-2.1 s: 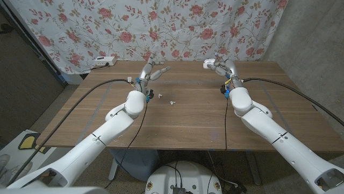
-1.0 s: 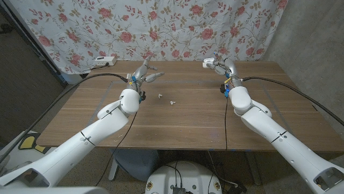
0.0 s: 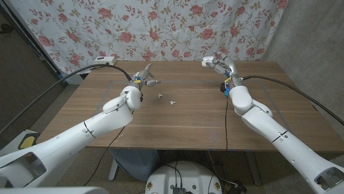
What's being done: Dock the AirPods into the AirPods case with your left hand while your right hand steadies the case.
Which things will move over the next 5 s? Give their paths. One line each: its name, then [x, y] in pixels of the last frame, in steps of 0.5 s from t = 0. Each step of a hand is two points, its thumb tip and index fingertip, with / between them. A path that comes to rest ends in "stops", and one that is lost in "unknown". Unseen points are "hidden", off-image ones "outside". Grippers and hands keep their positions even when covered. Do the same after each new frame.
left robot hand: [161, 82]/[155, 78] [159, 84]/[153, 79] [159, 85]/[153, 80] [158, 87]/[153, 81] [156, 89]/[152, 84] [157, 91]/[153, 86] [159, 93]/[155, 87] [160, 94]/[157, 89] [161, 95]/[157, 90] stops

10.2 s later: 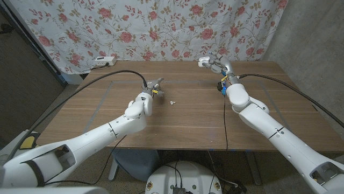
white AirPods case: [204, 62] [204, 63] [204, 64] [202, 64] [199, 64] [197, 64] [194, 62] [192, 60] stops
white AirPod earbud: hidden hidden [168, 74] [171, 63] [176, 57] [181, 55] [185, 53] [189, 53] [191, 54] stops
left robot hand: [164, 93]/[162, 91] [166, 84]/[164, 82] [168, 74]/[166, 73] [172, 64]/[169, 62] [176, 58]/[174, 56] [181, 55]/[180, 53] [185, 54]/[184, 52] [189, 54]/[187, 51] [191, 55]/[190, 52] stops
right robot hand: [203, 64]/[209, 61] [203, 65]/[209, 62] [203, 65]/[209, 63] [201, 66]/[207, 63] [198, 67]/[204, 64] [195, 67]/[201, 63] [193, 65]/[199, 62] [191, 64]/[197, 60] [192, 62]/[198, 59] stops

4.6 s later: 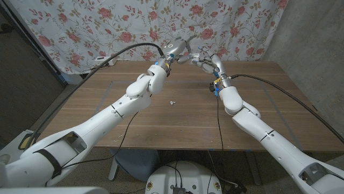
white AirPods case: [194, 59] [194, 59] [195, 59] [196, 58] [197, 58] [197, 57] [197, 57] [197, 57] [198, 57] [200, 55] [201, 54]
white AirPod earbud: [192, 56] [192, 56] [193, 56] [194, 56] [194, 57] [195, 57] [195, 57] [195, 57] [196, 56] [198, 54] [199, 53]
left robot hand: [192, 56]/[191, 54] [192, 56]/[191, 54] [193, 57]/[191, 54] [193, 57]/[192, 54] [192, 58]/[191, 54] [195, 61]/[193, 53] [195, 61]/[193, 49] [196, 60]/[193, 45] [194, 58]/[189, 42] [192, 56]/[186, 42] [191, 56]/[183, 44]
right robot hand: [193, 61]/[199, 58] [193, 61]/[199, 58] [194, 61]/[200, 58] [195, 60]/[201, 58] [196, 60]/[202, 57] [196, 59]/[202, 57] [196, 59]/[202, 57] [197, 59]/[202, 57] [197, 59]/[203, 57] [200, 57]/[206, 56] [201, 56]/[207, 55]

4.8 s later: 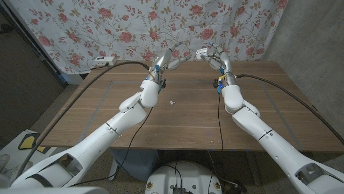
white AirPods case: [202, 54] [201, 54] [200, 54] [199, 53] [198, 54] [197, 55] stops
white AirPod earbud: [199, 53] [198, 53] [197, 53] [196, 52] [195, 53] [194, 54] stops
left robot hand: [191, 56]/[183, 43] [191, 57]/[183, 47] [191, 58]/[183, 51] [190, 59]/[182, 54] [188, 57]/[181, 54] [186, 56]/[180, 54] [185, 57]/[180, 56] [186, 58]/[182, 56] stops
right robot hand: [202, 56]/[207, 55] [201, 56]/[207, 55] [200, 56]/[206, 55] [199, 56]/[206, 54] [198, 57]/[204, 55] [197, 58]/[203, 55] stops

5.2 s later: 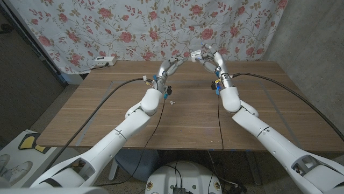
left robot hand: [188, 58]/[182, 57] [184, 58]/[179, 56] [182, 59]/[177, 56] [182, 61]/[176, 56] [180, 62]/[171, 57] [177, 66]/[168, 59] [174, 70]/[166, 61] [173, 74]/[165, 64] [171, 79]/[164, 68] [169, 81]/[164, 71] [168, 83]/[164, 75]

